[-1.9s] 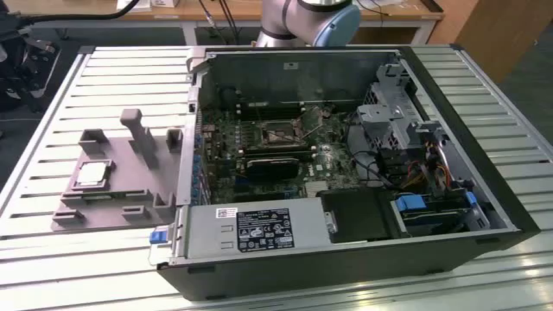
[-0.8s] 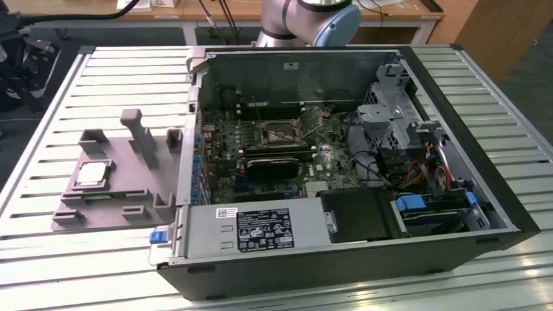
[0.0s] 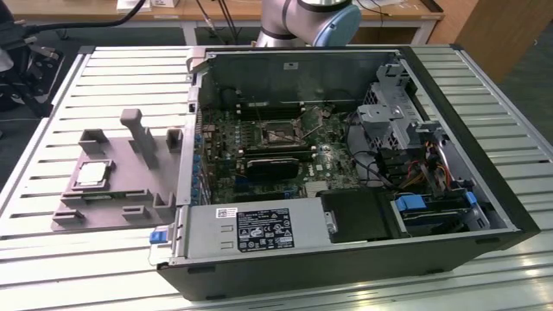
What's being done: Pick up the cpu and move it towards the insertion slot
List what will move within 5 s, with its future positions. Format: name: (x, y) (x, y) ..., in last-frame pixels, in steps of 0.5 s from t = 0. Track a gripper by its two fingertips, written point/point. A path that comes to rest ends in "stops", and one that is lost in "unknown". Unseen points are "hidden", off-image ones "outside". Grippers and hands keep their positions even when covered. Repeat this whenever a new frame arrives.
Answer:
gripper: (50, 117)/(50, 117) (54, 122)/(54, 122) (57, 126)/(57, 126) (61, 130)/(60, 130) (63, 134)/(63, 134) (66, 138)/(66, 138) (68, 141)/(68, 141) (70, 145)/(70, 145) (72, 148)/(72, 148) (75, 152)/(75, 152) (78, 155)/(78, 155)

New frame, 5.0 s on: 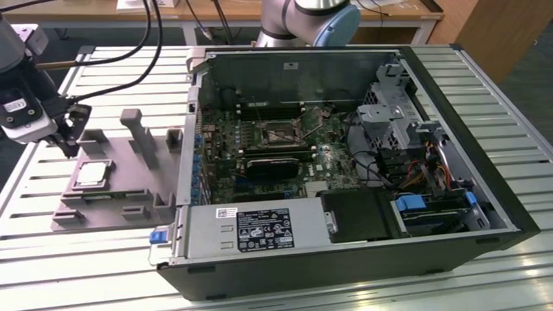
gripper: (78, 155)/(78, 155) (80, 158)/(80, 158) (83, 161)/(83, 161) (85, 164)/(85, 164) (88, 167)/(88, 167) (90, 169)/(90, 169) (92, 171)/(92, 171) stops

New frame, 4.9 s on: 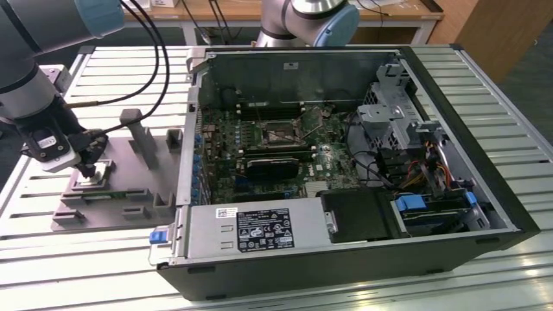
gripper: (94, 174)/(94, 174) (96, 174)/(92, 174) (103, 174)/(85, 175) (107, 173)/(79, 174) stops

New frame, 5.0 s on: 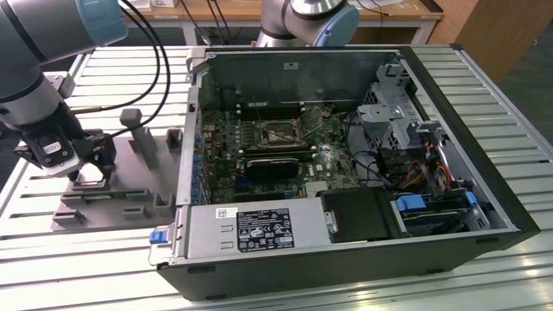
square silver CPU chip: (92, 173) (92, 173) (90, 172) (88, 170) (84, 166) (79, 161) (75, 156) (71, 151) (67, 146) (62, 141) (57, 135)
gripper: (111, 175)/(80, 177) (109, 176)/(82, 177) (108, 176)/(83, 177) (106, 174)/(81, 175) (104, 170)/(78, 172) (101, 166)/(74, 168) (97, 162)/(70, 163) (94, 158)/(67, 159) (91, 153)/(62, 154) (87, 148)/(58, 150) (83, 143)/(53, 144)

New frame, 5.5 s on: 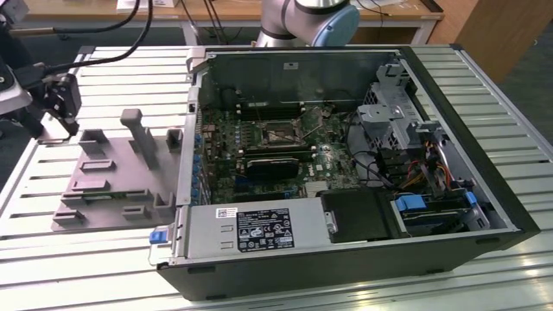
square silver CPU chip: (52, 129) (46, 122) (41, 116) (35, 109) (30, 102) (26, 97) (24, 94) (25, 94) (27, 94) (35, 94) (44, 93)
gripper: (78, 136)/(47, 137) (73, 129)/(41, 131) (68, 122)/(35, 124) (63, 115)/(29, 117) (58, 108)/(23, 110) (53, 102)/(18, 103) (53, 101)/(17, 102) (53, 100)/(17, 102) (55, 100)/(20, 102) (62, 100)/(27, 102) (71, 100)/(36, 101)

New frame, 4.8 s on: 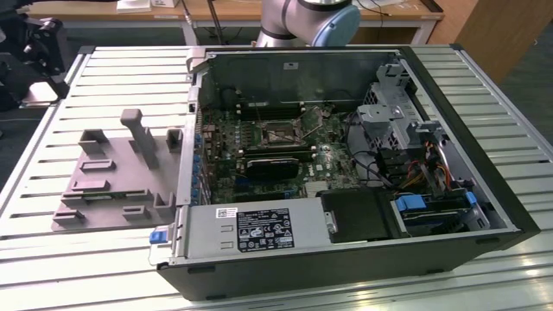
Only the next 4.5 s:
square silver CPU chip: (40, 93) (50, 93) (61, 93) (72, 92) (85, 91) (98, 91) (111, 90) (126, 90) (140, 89) (149, 89)
gripper: (67, 100)/(32, 102) (77, 100)/(42, 101) (87, 100)/(52, 101) (98, 99)/(64, 101) (111, 99)/(77, 100) (124, 99)/(90, 100) (138, 98)/(104, 100) (152, 98)/(118, 99) (166, 98)/(133, 99) (180, 97)/(148, 98)

